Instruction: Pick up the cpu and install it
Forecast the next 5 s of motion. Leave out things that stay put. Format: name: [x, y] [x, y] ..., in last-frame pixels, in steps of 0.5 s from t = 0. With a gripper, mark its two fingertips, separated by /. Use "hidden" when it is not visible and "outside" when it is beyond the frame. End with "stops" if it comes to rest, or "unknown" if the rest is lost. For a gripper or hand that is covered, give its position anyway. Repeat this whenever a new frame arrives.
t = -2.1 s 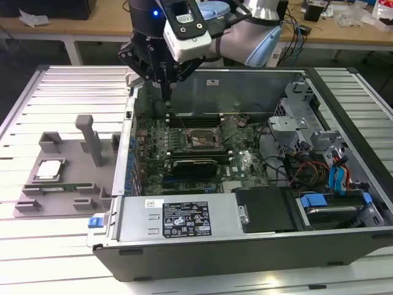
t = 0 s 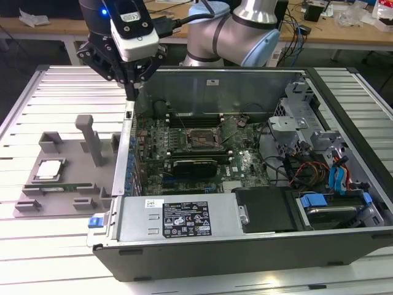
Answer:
gripper: [135, 101]/[134, 101] [130, 101]/[130, 101] [125, 101]/[124, 101] [119, 101]/[119, 101] [113, 101]/[112, 101] [108, 101]/[107, 101] [102, 101]/[101, 101] [95, 101]/[94, 101] [91, 101]/[91, 101] [85, 101]/[85, 101] [81, 101]/[80, 101]

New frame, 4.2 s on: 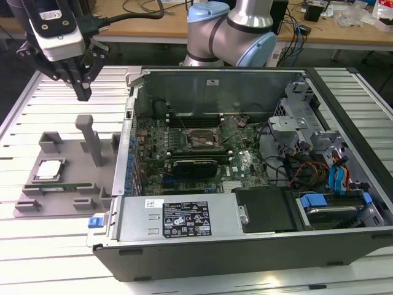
gripper: [89, 101]/[88, 101] [83, 101]/[83, 101] [78, 101]/[78, 101] [71, 101]/[70, 101] [64, 101]/[64, 101] [59, 101]/[59, 101] [51, 102]/[51, 102] [47, 102]/[46, 102] [42, 102]/[41, 102] [37, 102]/[37, 102] [31, 102]/[30, 102]

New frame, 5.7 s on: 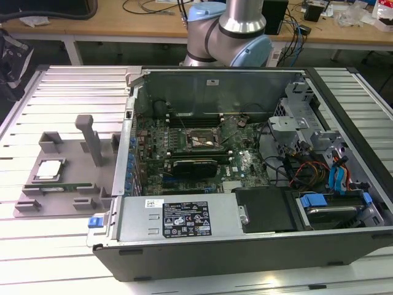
gripper: [22, 102]/[22, 102] [16, 102]/[16, 102] [11, 102]/[10, 102] [5, 102]/[5, 102] outside outside outside outside [4, 102]/outside [9, 102]/outside [8, 105]/outside

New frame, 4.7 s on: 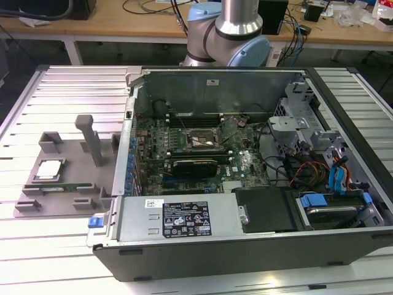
gripper: [8, 105]/outside [8, 105]/outside [9, 107]/outside [10, 109]/outside [11, 110]/outside [13, 112]/outside [14, 114]/outside [15, 116]/outside [16, 117]/outside [17, 119]/outside [18, 120]/outside

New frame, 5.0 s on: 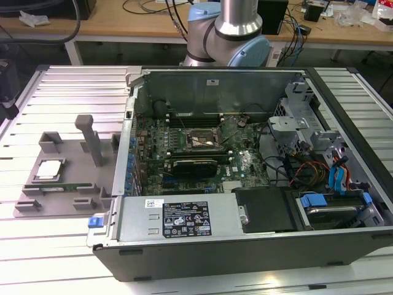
gripper: [18, 120]/outside [19, 121]/outside [20, 123]/outside [20, 124]/outside [21, 125]/outside [23, 127]/outside [23, 128]/outside [25, 130]/outside [26, 131]/[1, 131] stops

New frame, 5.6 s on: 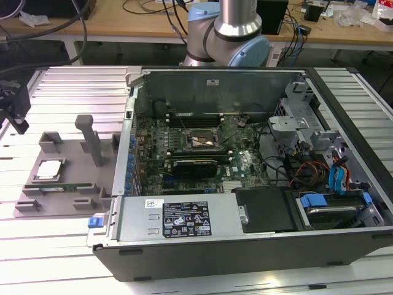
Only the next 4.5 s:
gripper: [28, 134]/[4, 133] [29, 135]/[5, 134] [36, 138]/[13, 138] [41, 140]/[18, 139] [43, 142]/[19, 141] [43, 142]/[20, 142] [45, 142]/[21, 143] [45, 144]/[22, 145] stops

